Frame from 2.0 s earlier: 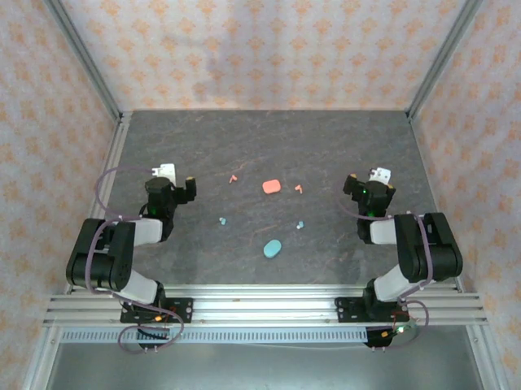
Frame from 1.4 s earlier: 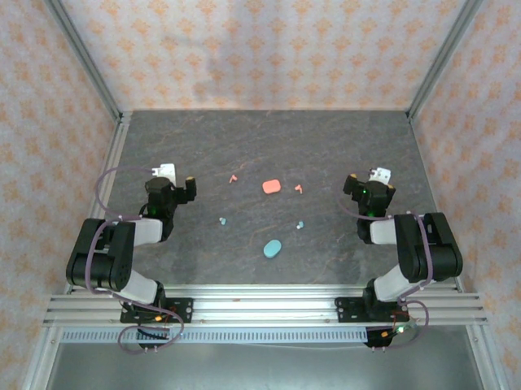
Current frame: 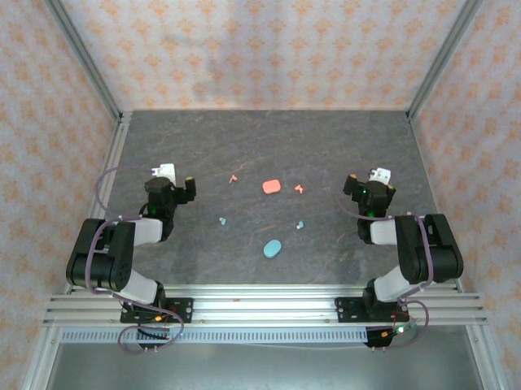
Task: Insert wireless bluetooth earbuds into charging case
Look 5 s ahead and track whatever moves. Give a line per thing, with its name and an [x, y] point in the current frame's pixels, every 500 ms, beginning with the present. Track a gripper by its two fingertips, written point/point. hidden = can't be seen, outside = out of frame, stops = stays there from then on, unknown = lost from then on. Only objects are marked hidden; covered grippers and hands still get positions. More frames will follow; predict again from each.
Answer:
blue charging case: [272, 249] [272, 249] [272, 249] hidden hidden hidden [273, 226] [274, 211] [276, 198] [278, 193] [279, 178]
robot's left gripper: [160, 179]/[188, 178] [146, 164]/[176, 158] [198, 190]/[226, 192] [259, 235]/[279, 253] [262, 247]/[279, 265] [269, 249]/[275, 255] [265, 215]/[271, 220] [272, 203]/[278, 209] [272, 202]/[277, 208] [272, 197]/[277, 202] [264, 176]/[274, 184]
robot's right gripper: [351, 180]/[380, 182] [360, 151]/[390, 156] [333, 186]/[361, 192] [319, 199]/[342, 206] [314, 203]/[337, 211] [309, 203]/[330, 211] [300, 196]/[315, 203] [279, 194]/[290, 199] [275, 192]/[283, 197] [273, 192]/[278, 197] [271, 179]/[274, 183]

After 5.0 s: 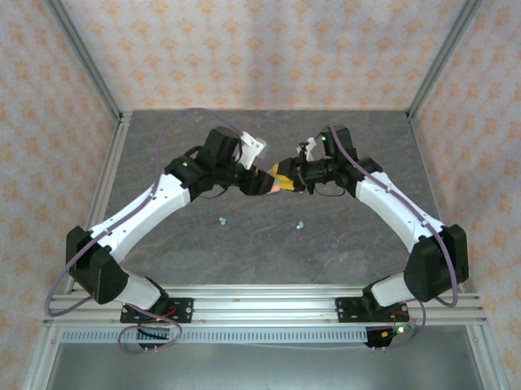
blue charging case: [279, 178] [274, 150] [274, 137] [274, 133] [274, 131] [273, 130] [273, 130] [273, 131] [272, 131] [273, 133] [270, 142]
robot's left gripper: [263, 175]/[274, 183] [241, 141]/[256, 150] [261, 137]/[270, 146] [269, 133]/[276, 142] [276, 134]/[281, 141] [278, 136]/[281, 140] [274, 132]/[281, 141] [273, 131]/[280, 140] [275, 134]/[279, 140] [274, 137]/[278, 142] [271, 146]/[274, 152]
robot's right gripper: [271, 179]/[274, 182] [273, 151]/[275, 156] [274, 138]/[276, 143] [273, 137]/[275, 142] [273, 134]/[274, 139] [274, 132]/[275, 137] [273, 133]/[274, 138] [272, 135]/[273, 139] [271, 136]/[272, 141] [274, 132]/[277, 144] [291, 132]/[299, 132]

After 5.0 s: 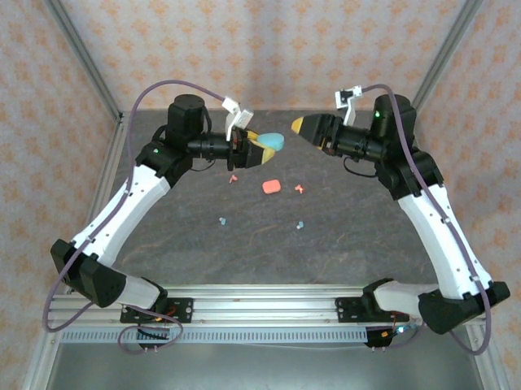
blue charging case: [270, 142] [265, 154] [262, 156] [262, 154] [262, 152] [264, 151] [265, 152] [259, 154] [248, 163] [235, 172] [223, 176]
robot's left gripper: [271, 146]/[274, 152] [267, 158]/[268, 164] [264, 161]/[265, 168] [266, 161]/[266, 168] [263, 157]/[264, 164] [265, 161]/[265, 168] [265, 165]/[265, 172] [263, 163]/[263, 169] [248, 172]/[251, 179] [235, 183]/[239, 190] [221, 187]/[227, 194]
robot's right gripper: [291, 132]/[300, 131] [275, 159]/[284, 146] [268, 165]/[274, 152] [265, 165]/[269, 154] [263, 155]/[265, 150] [264, 141]/[269, 139] [264, 138]/[271, 137] [268, 138]/[276, 137] [274, 147]/[286, 152] [263, 192]/[277, 196] [232, 208]/[242, 209]

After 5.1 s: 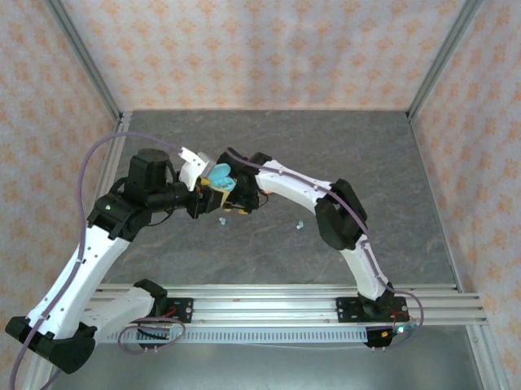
blue charging case: [221, 177] [221, 179] [221, 181] [221, 182] [222, 183] [225, 185] [227, 185] [228, 184] [231, 181] [241, 171] [241, 167]
blue earbud: [222, 221] [222, 221] [222, 221] [223, 221] [227, 222] [235, 225] [250, 223] [266, 219] [279, 215] stops
robot's left gripper: [220, 188]/[226, 194] [218, 192]/[224, 198] [219, 192]/[225, 198] [220, 191]/[226, 198] [221, 190]/[227, 196] [221, 190]/[227, 197] [224, 190]/[229, 196] [225, 188]/[231, 194] [227, 186]/[233, 192] [240, 174]/[244, 180] [240, 173]/[245, 179]
robot's right gripper: [227, 213]/[237, 213] [222, 221]/[233, 220] [221, 225]/[233, 223] [220, 225]/[232, 223] [217, 224]/[228, 222] [226, 226]/[229, 225] [272, 233]/[275, 232] [273, 228]/[282, 223] [277, 207]/[286, 206] [266, 177]/[278, 175] [250, 168]/[261, 166]

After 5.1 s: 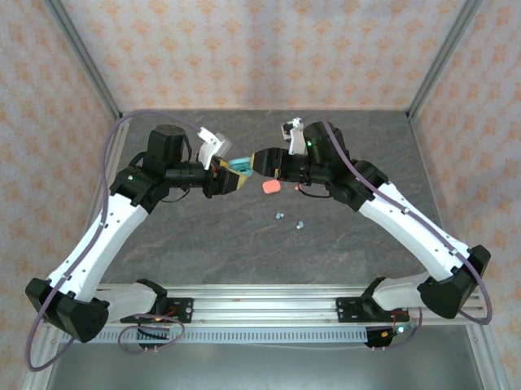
robot's right gripper: [249, 167]/[261, 165] [244, 164]/[256, 163] [248, 164]/[261, 164] [275, 158]/[287, 163] [272, 198]/[281, 202] [270, 218]/[278, 220] [271, 222]/[285, 224] [262, 213]/[275, 213] [250, 212]/[263, 210] [269, 209]/[279, 211] [264, 208]/[271, 212]

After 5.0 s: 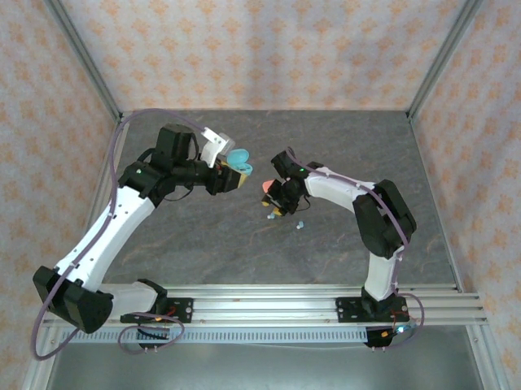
blue charging case: [239, 163] [242, 163] [243, 163] [244, 163] [248, 157] [251, 154] [254, 155] stops
blue earbud: [271, 215] [271, 215] [271, 215] [272, 211] [277, 189] [279, 167] [261, 158] [248, 159] hidden hidden hidden
robot's left gripper: [239, 173]/[244, 178] [242, 174]/[247, 179] [244, 172]/[248, 177] [244, 174]/[249, 179] [249, 167]/[252, 173] [251, 163]/[255, 169] [254, 163]/[258, 170] stops
robot's right gripper: [263, 207]/[271, 212] [268, 216]/[276, 220] [267, 217]/[273, 220] [270, 215]/[272, 216] [277, 188]/[279, 189] [283, 168]/[284, 168] [261, 156]/[262, 156] [251, 162]/[252, 162] [251, 164]/[252, 164] [248, 165]/[252, 164] [246, 166]/[253, 165]

